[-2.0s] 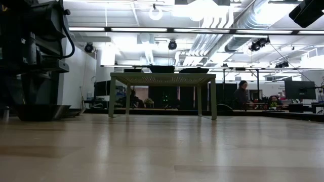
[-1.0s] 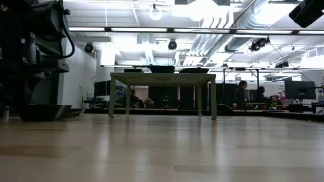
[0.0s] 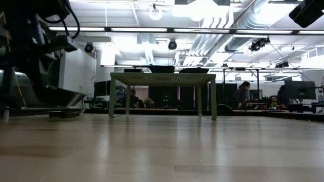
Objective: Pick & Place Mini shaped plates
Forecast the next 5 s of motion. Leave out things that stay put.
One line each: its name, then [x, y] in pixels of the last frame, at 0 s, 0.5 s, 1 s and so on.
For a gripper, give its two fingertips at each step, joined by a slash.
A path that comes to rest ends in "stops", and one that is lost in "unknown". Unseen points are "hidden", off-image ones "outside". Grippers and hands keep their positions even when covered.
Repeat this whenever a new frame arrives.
black square bowl: [62, 97] [78, 65] [105, 36] [121, 18] [138, 1] [147, 22] [157, 43] [163, 56] [162, 59] [162, 62] [163, 64]
robot's left gripper: [44, 87]/[44, 87] [61, 61]/[61, 61] [92, 38]/[92, 38] [108, 24]/[108, 24] [128, 2]/[128, 2] [148, 17]/[148, 17] [159, 41]/[159, 41] [151, 56]/[151, 56] [154, 58]/[154, 58] [150, 61]/[150, 61] [152, 64]/[152, 64]

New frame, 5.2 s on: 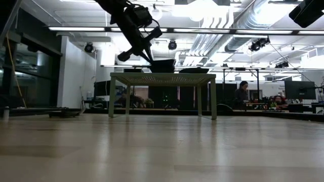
robot's left gripper: [151, 64]/[151, 64] [151, 64]/[151, 64] [150, 65]/[152, 64] [151, 64]/[153, 63] [141, 49]/[143, 47] [112, 44]/[114, 43] [96, 64]/[98, 63] [78, 83]/[82, 82] [67, 97]/[78, 95] [67, 108]/[79, 107] [65, 110]/[77, 109]

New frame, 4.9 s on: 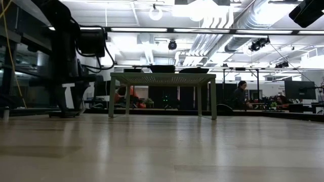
small black rectangular dish: [62, 114] [63, 114] [64, 114] [64, 114] [64, 114] [63, 114] [65, 112] [68, 107] [70, 95] [78, 78] [104, 50]
robot's left gripper: [66, 109]/[77, 108] [62, 114]/[73, 114] [65, 112]/[76, 112] [66, 112]/[72, 112] [66, 112]/[71, 112] [68, 112]/[70, 112] [68, 111]/[69, 111] [69, 104]/[69, 104] [67, 98]/[67, 98] [74, 72]/[74, 72] [98, 47]/[98, 47]

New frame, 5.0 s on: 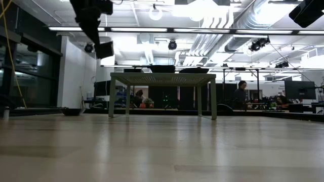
small black rectangular dish: [104, 50] [123, 48] [135, 59] [135, 64] [134, 67] [134, 68] stops
robot's left gripper: [98, 47]/[98, 47] [116, 46]/[116, 46] [128, 57]/[128, 57] [129, 63]/[129, 63] [129, 64]/[129, 64] [127, 66]/[127, 66] [128, 67]/[128, 67] [128, 66]/[127, 66] [128, 65]/[127, 67] [132, 61]/[131, 63] [132, 57]/[131, 60]

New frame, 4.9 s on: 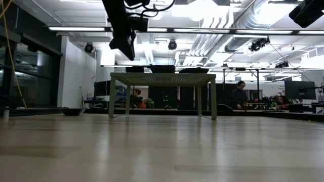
robot's left gripper: [133, 57]/[132, 59] [132, 57]/[131, 60] [125, 49]/[127, 51] [112, 52]/[115, 52] [99, 63]/[107, 60] [100, 77]/[108, 73] [92, 84]/[100, 82] [87, 84]/[96, 82] [73, 91]/[81, 90] [68, 97]/[73, 96] [73, 97]/[71, 99]

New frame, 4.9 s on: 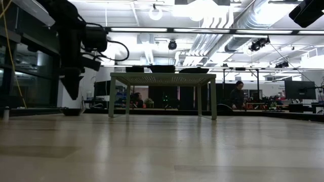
small black rounded dish: [72, 112] [72, 110] [71, 109] [71, 110] [71, 112] [71, 112] [73, 112] [74, 111] [76, 104] [84, 81] [95, 51]
robot's left gripper: [76, 95]/[75, 97] [69, 100]/[66, 103] [68, 106]/[64, 110] [70, 108]/[65, 112] [69, 108]/[65, 112] [69, 109]/[66, 111] [69, 109]/[67, 110] [68, 109]/[68, 109] [72, 101]/[72, 101] [81, 82]/[81, 82] [93, 51]/[93, 51]

